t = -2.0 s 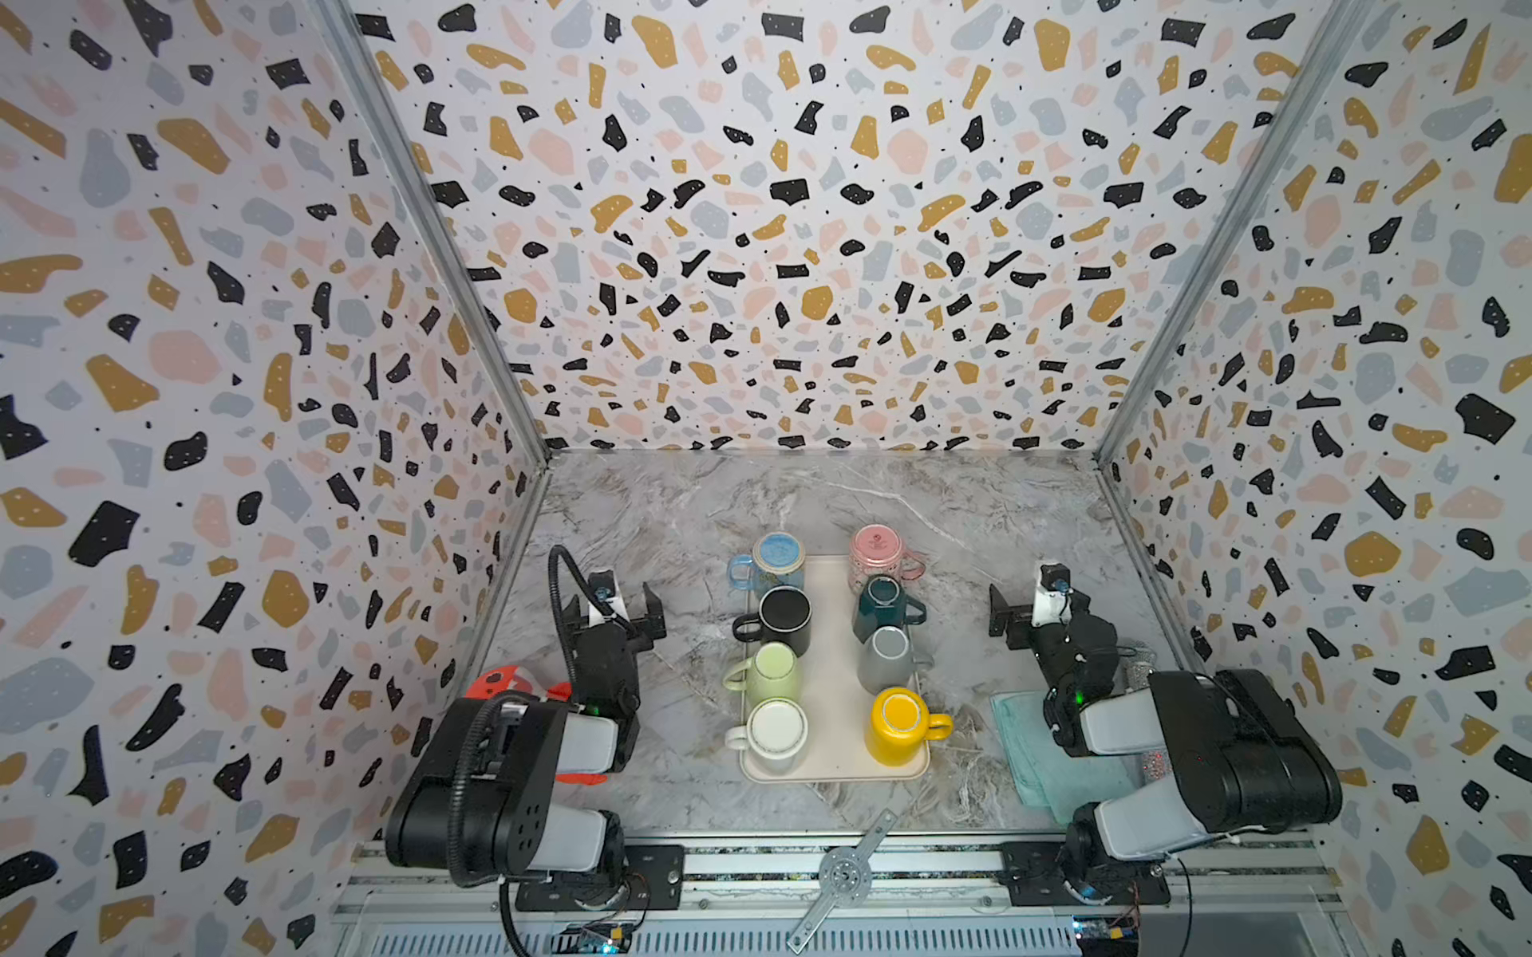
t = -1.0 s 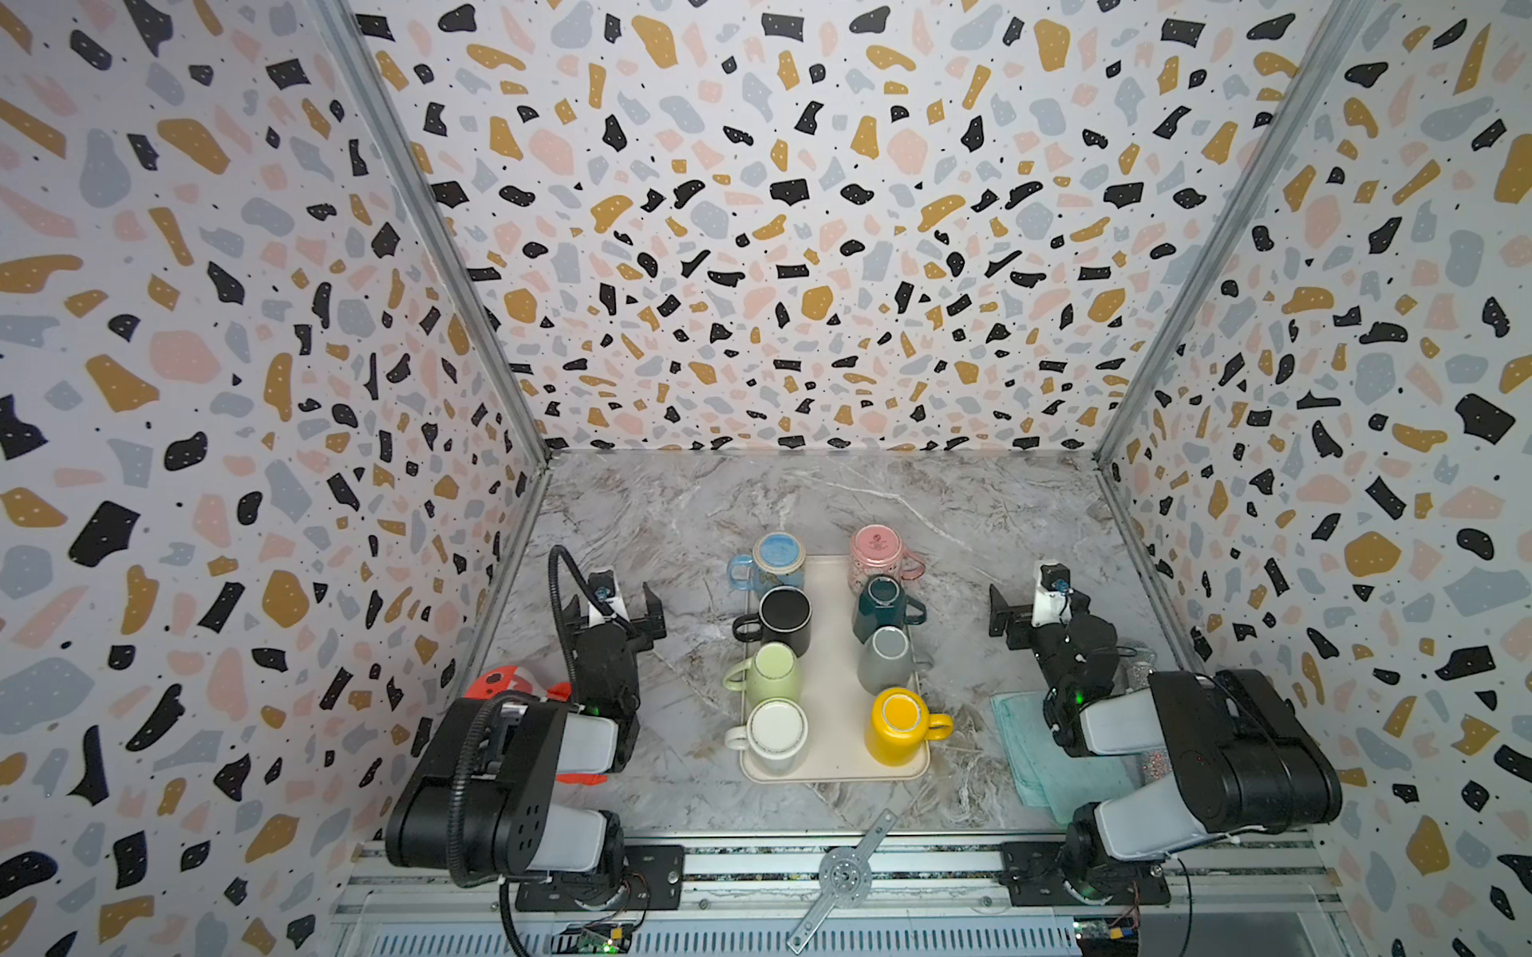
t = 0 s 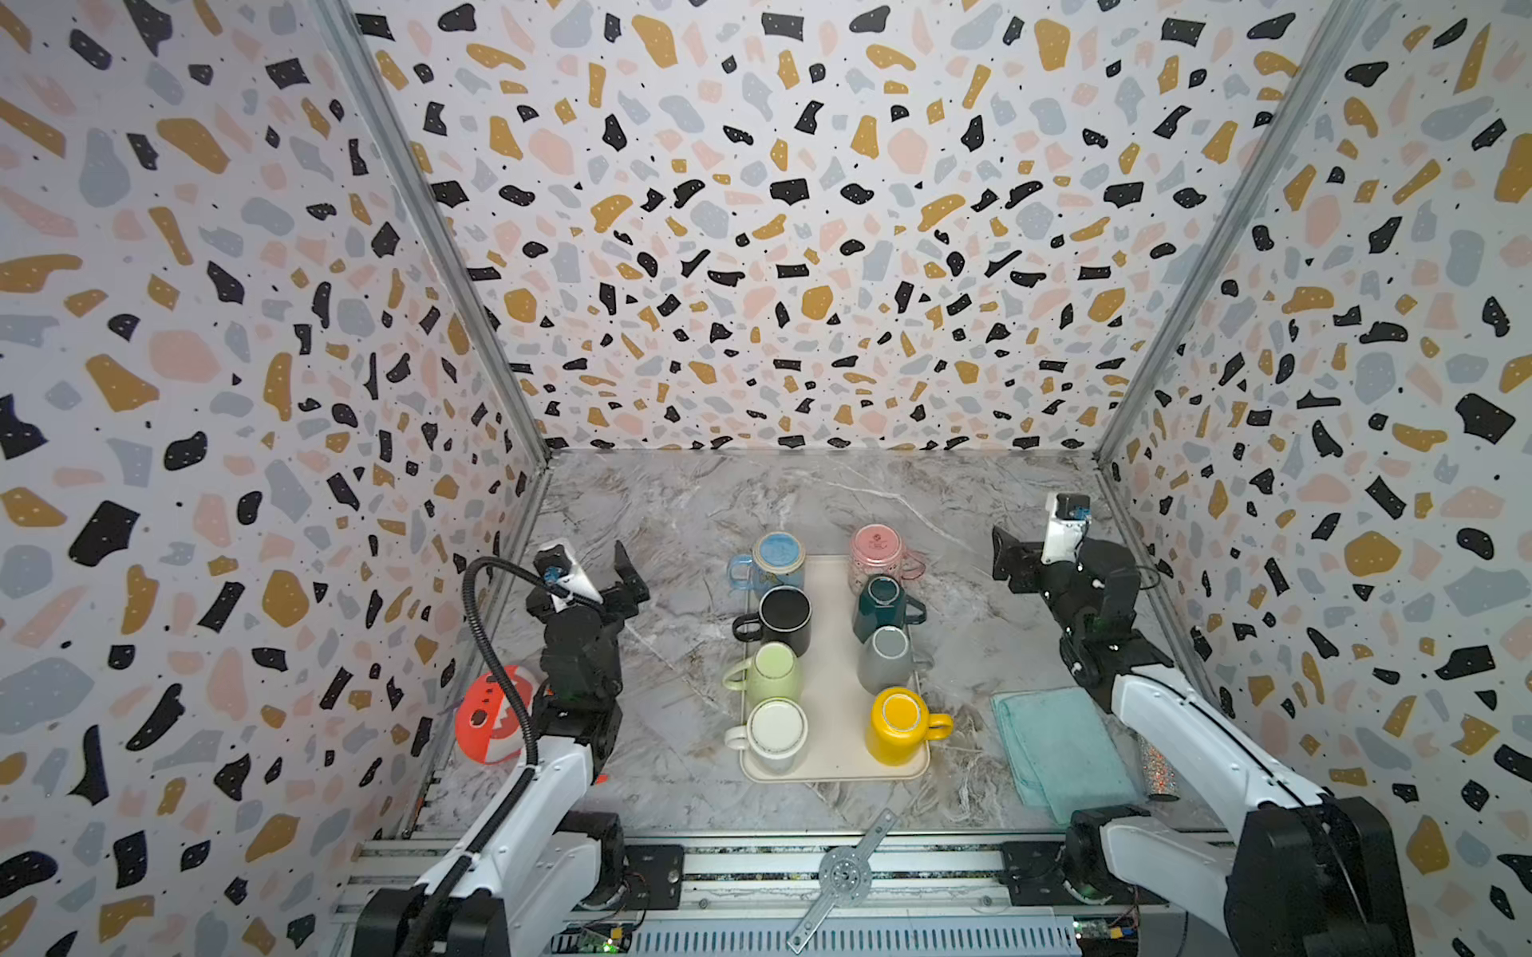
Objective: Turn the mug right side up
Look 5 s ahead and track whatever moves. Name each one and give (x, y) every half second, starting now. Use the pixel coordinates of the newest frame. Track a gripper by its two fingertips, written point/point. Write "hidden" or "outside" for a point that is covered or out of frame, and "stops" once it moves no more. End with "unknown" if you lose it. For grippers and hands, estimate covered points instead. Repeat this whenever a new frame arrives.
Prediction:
pink mug: (878, 557) (878, 557) (878, 557) (878, 557) (878, 557) (878, 557) (878, 557) (876, 555) (871, 539) (865, 524) (857, 506)
robot's right gripper: (995, 532)/(1048, 531) (954, 524)/(970, 543) (938, 564)/(934, 587) (923, 559)/(916, 580) (919, 547)/(912, 566) (915, 544)/(907, 564) (907, 544)/(900, 561) (894, 528)/(891, 533) (882, 513)/(881, 516) (882, 489)/(880, 492) (864, 459)/(864, 461)

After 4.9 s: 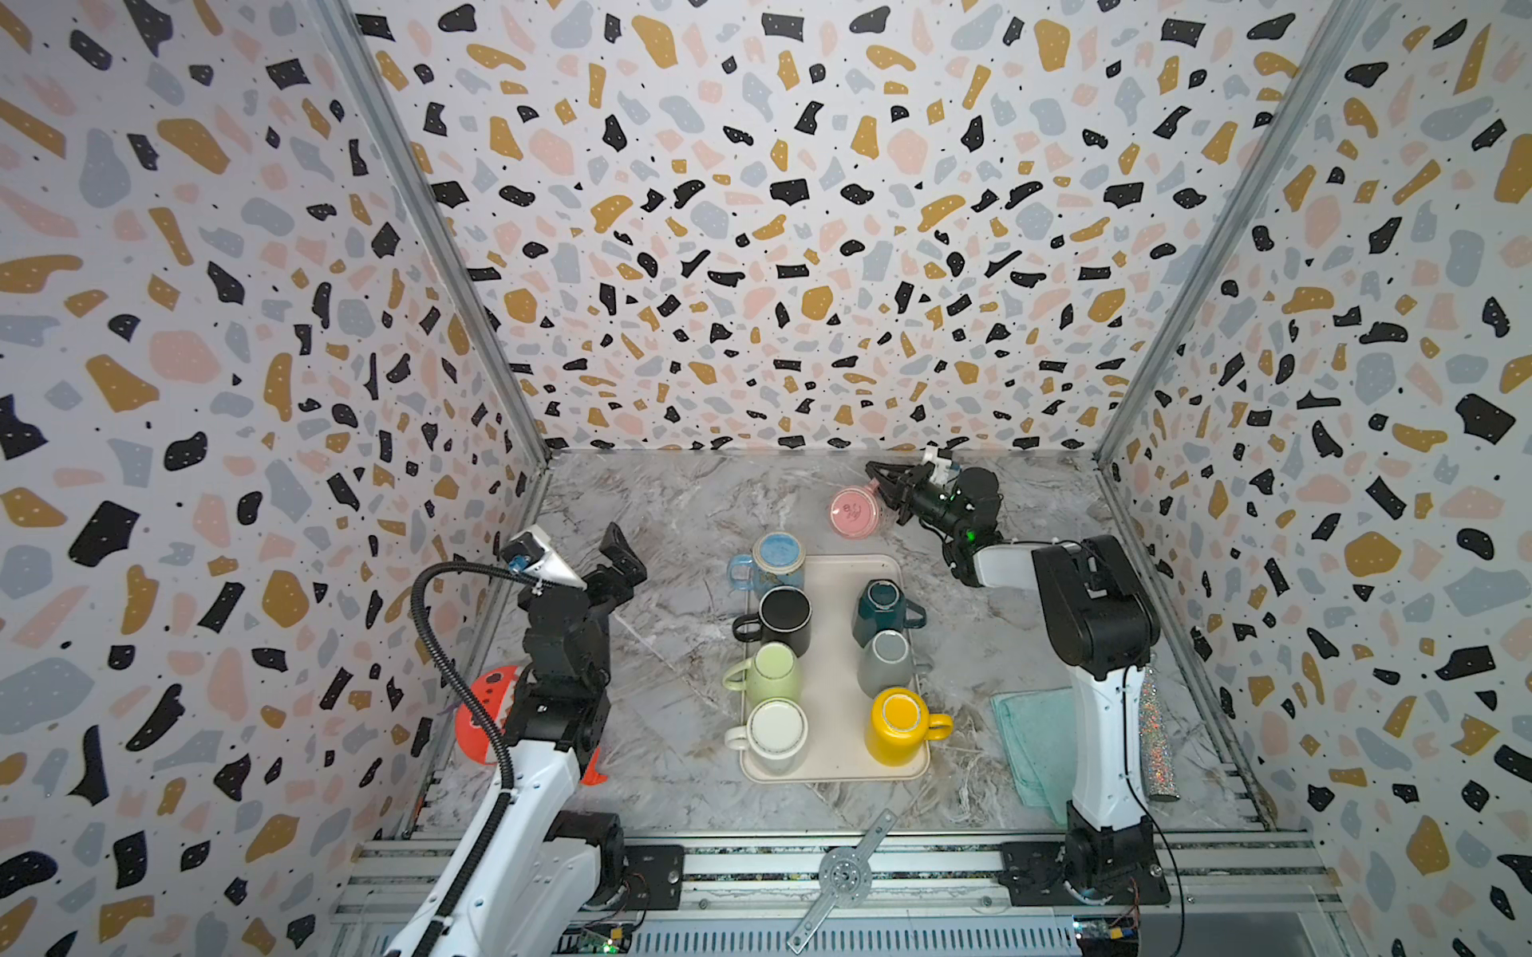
pink mug: (857, 510) (855, 495) (846, 510) (843, 504) (847, 500) (840, 506) (833, 510) (827, 506) (826, 503) (824, 500) (782, 490)
robot's left gripper: (552, 560)/(611, 527) (594, 474)/(649, 460) (661, 449)/(707, 458) (726, 464)/(765, 491) (767, 495)/(800, 526) (780, 513)/(803, 537) (788, 521)/(807, 539) (797, 528)/(803, 535) (797, 528)/(803, 534) (793, 521)/(800, 527) (769, 510)/(776, 514)
robot's right gripper: (868, 463)/(867, 466) (829, 440)/(830, 441) (792, 528)/(795, 525) (796, 529)/(798, 526) (800, 523)/(802, 519) (793, 529)/(795, 526) (785, 535)/(786, 532) (782, 537)/(783, 534) (784, 535)/(785, 532) (788, 538)/(797, 523) (827, 522)/(848, 502)

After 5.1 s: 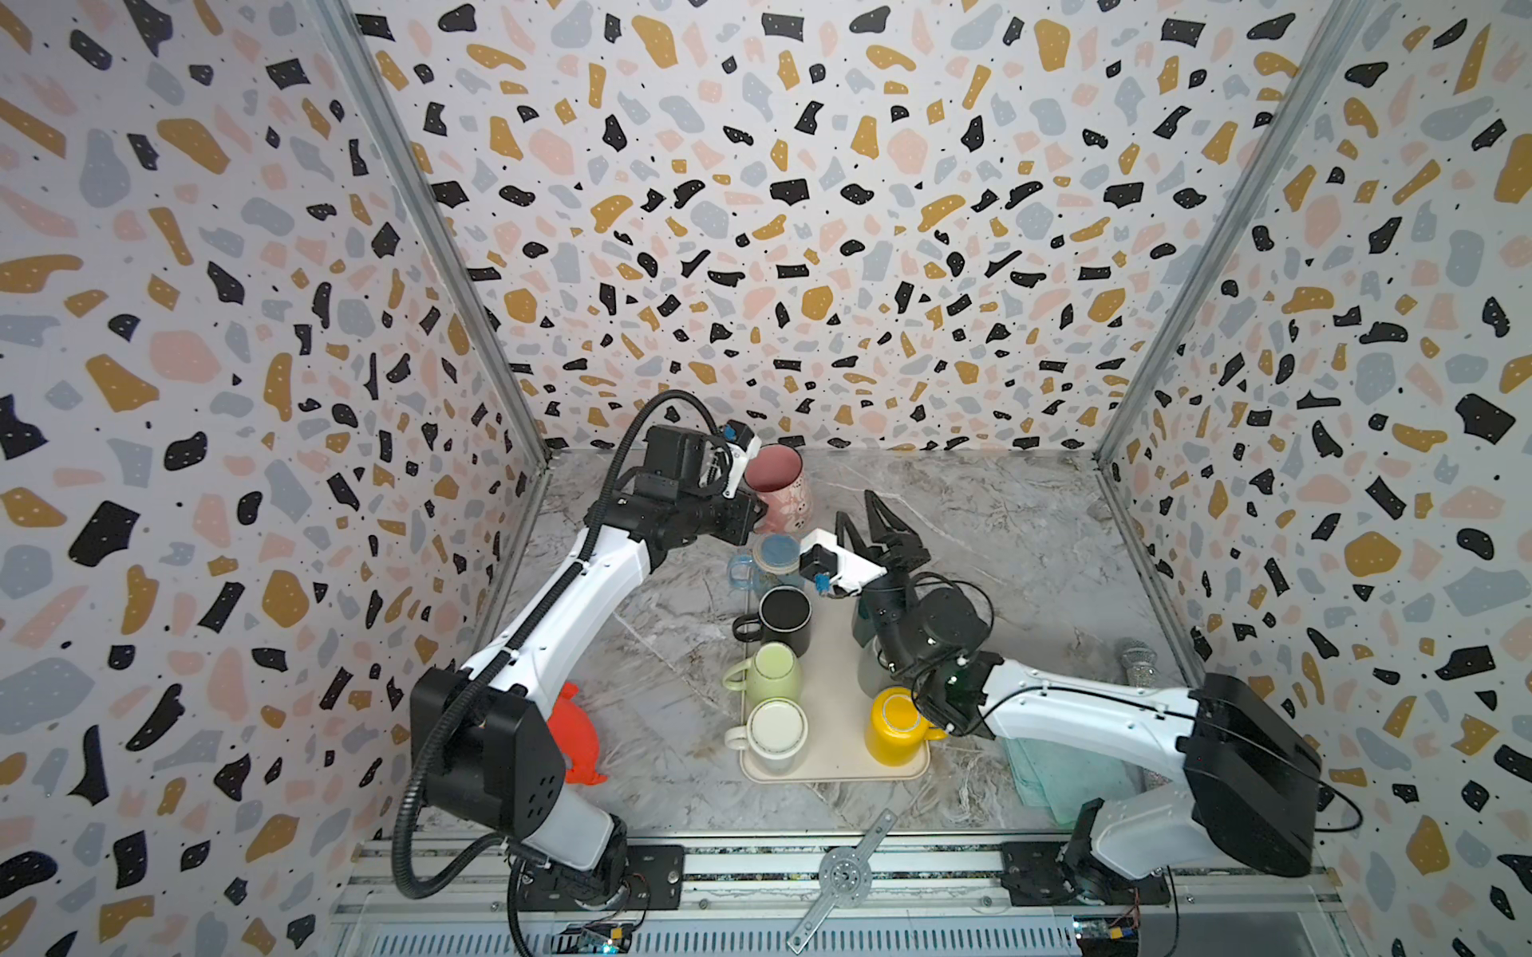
pink mug: (775, 488) (717, 476) (691, 484) (682, 498) stops
robot's left gripper: (760, 506)/(768, 509) (698, 471)/(707, 472) (688, 507)/(697, 507) (677, 518)/(686, 518) (679, 523)/(688, 522) (680, 523)/(691, 523) (672, 513)/(695, 513) (662, 516)/(687, 508) (685, 569)/(684, 542) (714, 583)/(702, 554) (740, 581)/(729, 555)
robot's right gripper: (838, 514)/(864, 494) (872, 538)/(908, 516) (870, 549)/(906, 528) (860, 558)/(900, 532) (857, 561)/(898, 534) (855, 566)/(895, 537) stops

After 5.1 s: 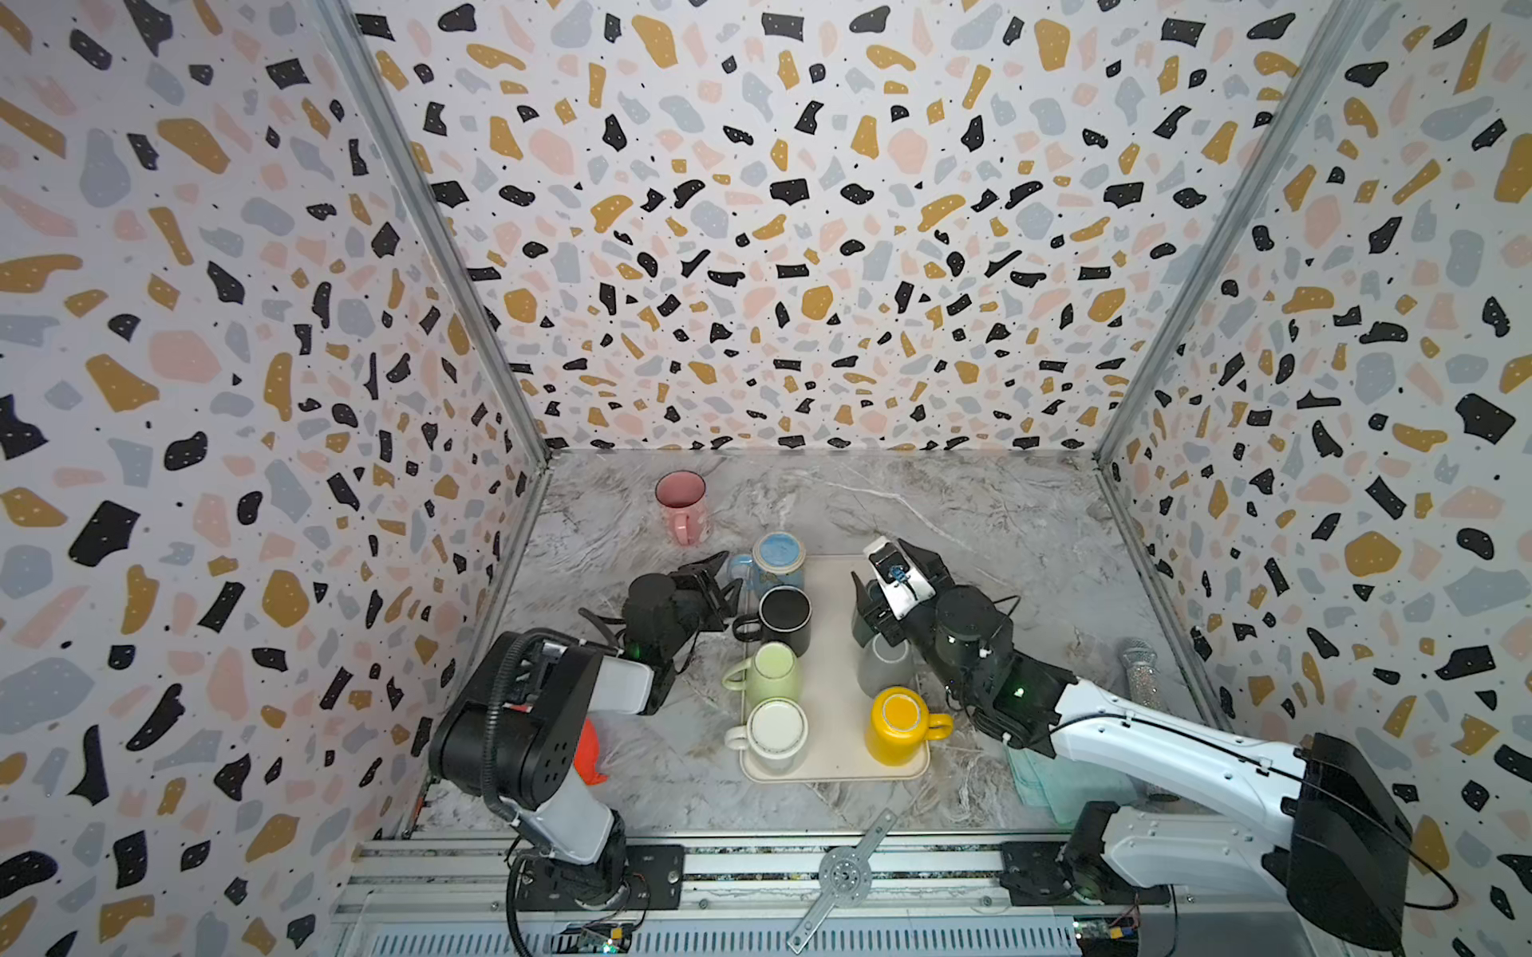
light blue mug with yellow interior: (775, 565) (775, 565) (775, 565) (775, 565) (775, 565) (778, 565) (780, 562) (784, 558) (789, 547) (795, 536) (806, 521)
robot's left gripper: (739, 580)/(727, 554) (743, 576)/(731, 554) (745, 569)/(735, 549) (747, 563)/(738, 545) (750, 559)/(743, 545) (751, 550)/(747, 542) (753, 540)/(751, 535) (752, 532)/(750, 528) (757, 516)/(755, 513) (773, 502)/(771, 499) (798, 475)/(796, 472)

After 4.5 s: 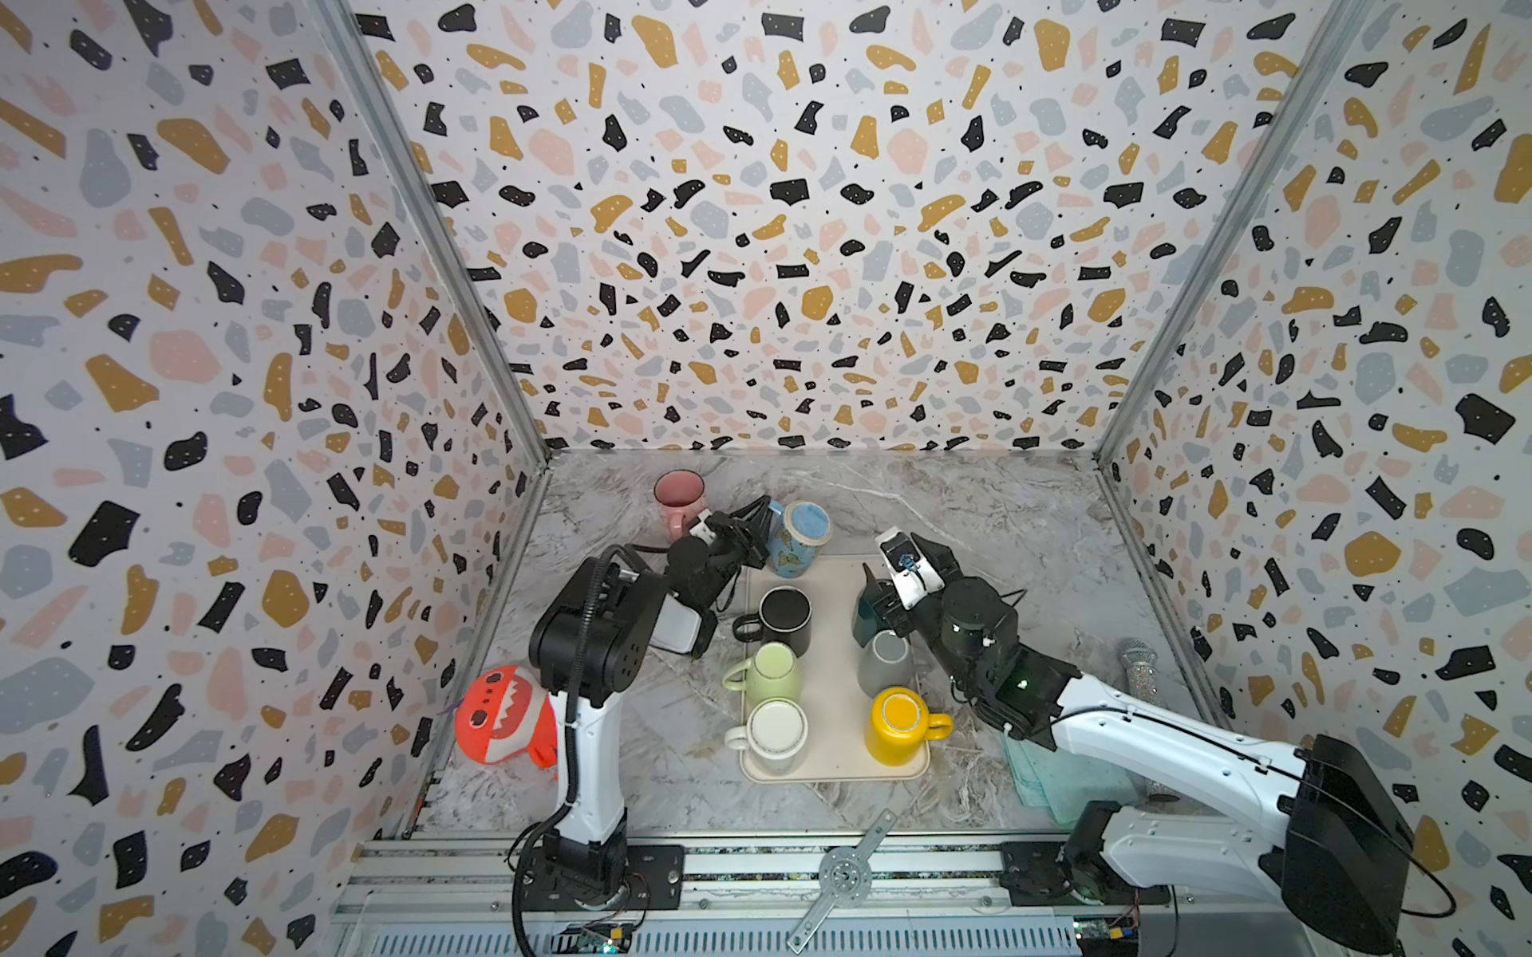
robot's left gripper: (773, 502)/(771, 499) (798, 475)/(796, 472) (819, 475)/(821, 473) (825, 503)/(829, 504) (840, 540)/(843, 544) (840, 546)/(843, 551) (839, 554)/(841, 558) stops
robot's right gripper: (868, 564)/(912, 536) (867, 565)/(912, 537) (867, 566)/(911, 538) (877, 526)/(918, 499) (866, 500)/(898, 473) (860, 500)/(881, 469) (848, 531)/(861, 498) (837, 544)/(848, 514) (834, 545)/(845, 520) (830, 547)/(840, 528) (831, 540)/(835, 534)

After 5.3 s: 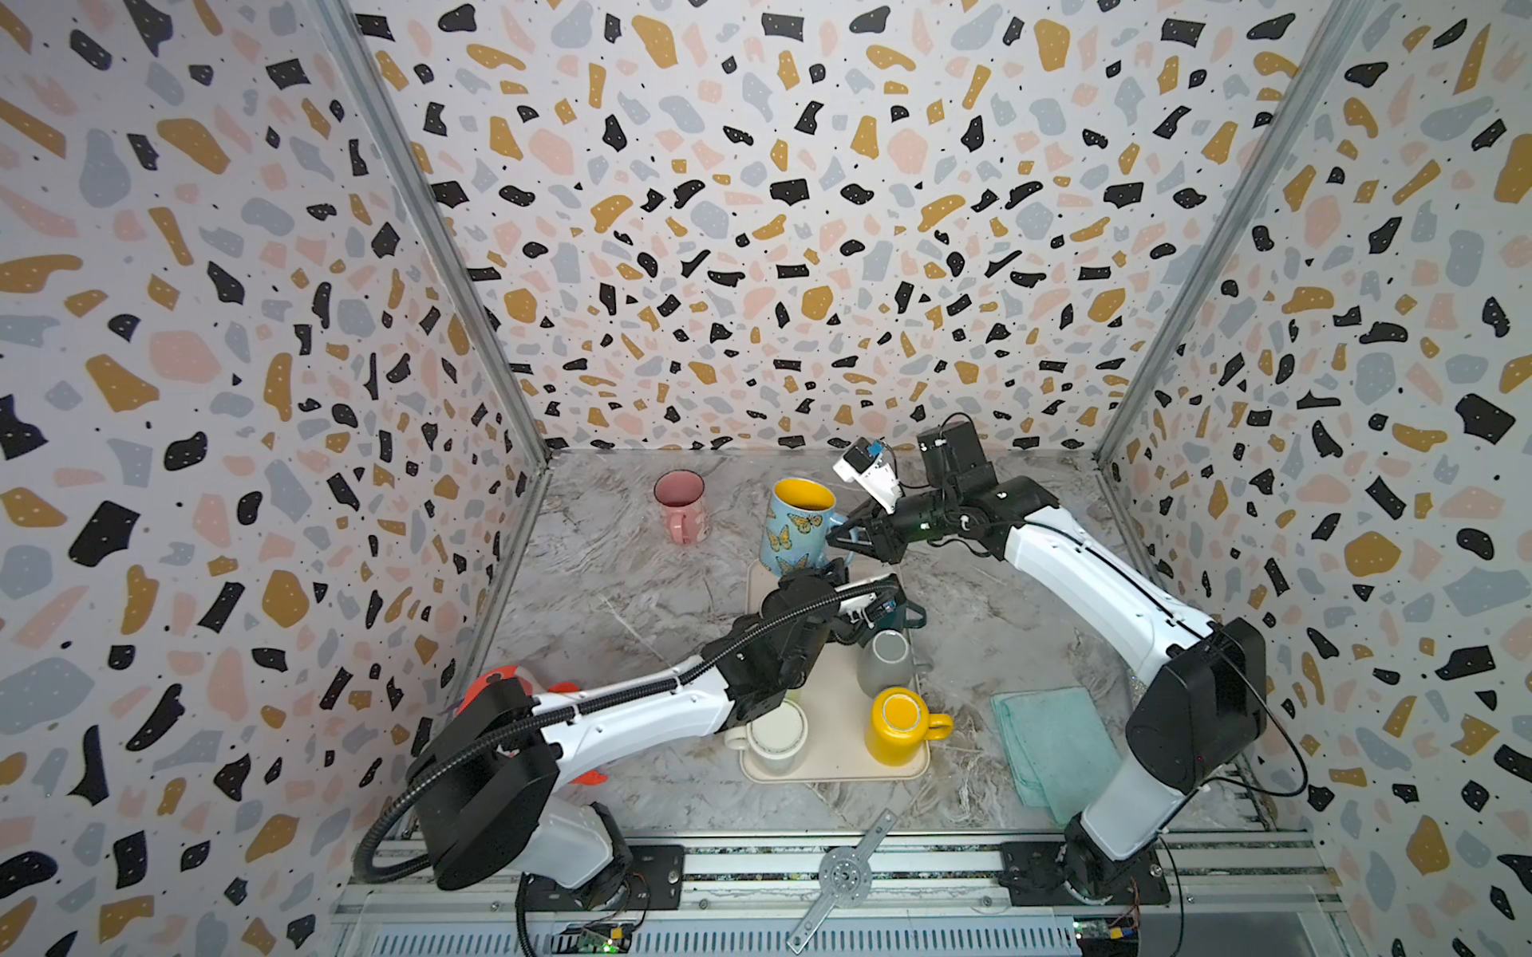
light blue mug with yellow interior: (802, 524) (819, 522) (792, 505) (771, 507) (760, 506) (749, 505) (739, 509) stops
robot's left gripper: (841, 562)/(843, 566) (823, 524)/(842, 546) (723, 477)/(767, 491) (670, 474)/(715, 480) (678, 489)/(717, 494) stops
robot's right gripper: (830, 539)/(833, 532) (838, 540)/(843, 534) (808, 521)/(814, 515) (781, 521)/(788, 516) (765, 508)/(772, 504) (758, 518)/(764, 513) (750, 523)/(757, 518) (742, 509)/(751, 501) (743, 515)/(751, 509) (740, 522)/(748, 517) (733, 533)/(749, 522)

